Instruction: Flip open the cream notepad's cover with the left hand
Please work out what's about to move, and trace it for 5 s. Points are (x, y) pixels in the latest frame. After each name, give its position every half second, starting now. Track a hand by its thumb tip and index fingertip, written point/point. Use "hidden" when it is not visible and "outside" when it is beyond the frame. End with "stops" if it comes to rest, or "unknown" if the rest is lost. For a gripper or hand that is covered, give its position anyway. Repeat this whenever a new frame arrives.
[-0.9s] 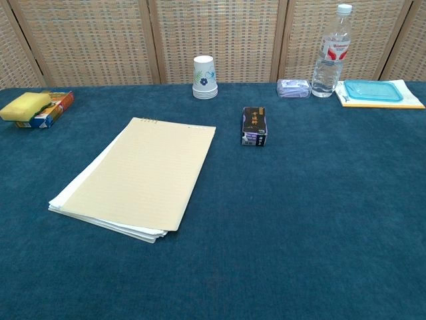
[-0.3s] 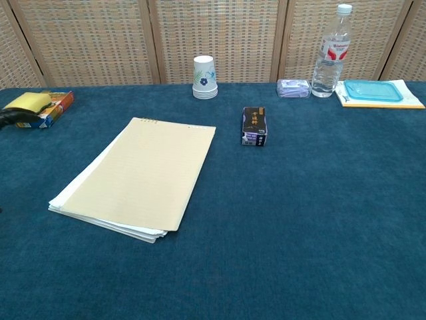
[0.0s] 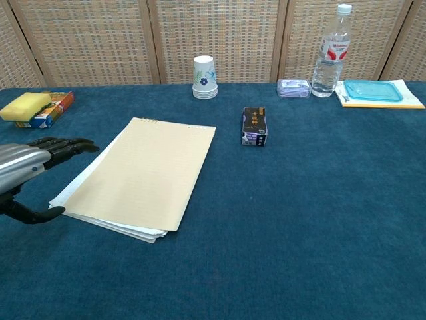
cream spiral notepad: (139, 176) (139, 176) (139, 176) (140, 174) (145, 170) (148, 166) (148, 165) (149, 164) (146, 167) (135, 187) (115, 219)
left robot hand: (65, 209)/(99, 149) (78, 219)/(112, 162) (87, 221)/(119, 167) (90, 217)/(121, 167) (93, 203)/(123, 159) (98, 186)/(129, 145) (103, 183)/(136, 141) (112, 164)/(143, 121) (117, 156)/(126, 144) (96, 170)/(99, 167) (61, 195)/(65, 193)

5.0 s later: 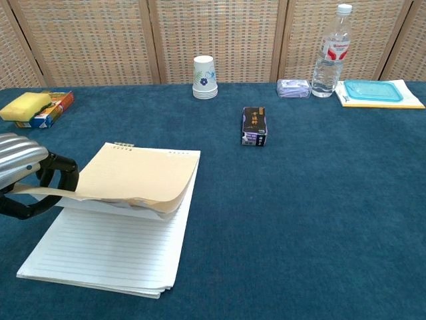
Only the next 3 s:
cream spiral notepad: (115, 219) (90, 253) (90, 220) (99, 193) (110, 183) (118, 201) (120, 215)
left robot hand: (61, 195)/(65, 193) (23, 231)/(31, 229) (39, 150)/(45, 136) (77, 90)/(80, 73) (112, 63)/(115, 49) (126, 74)/(138, 34) (91, 94)/(108, 27)

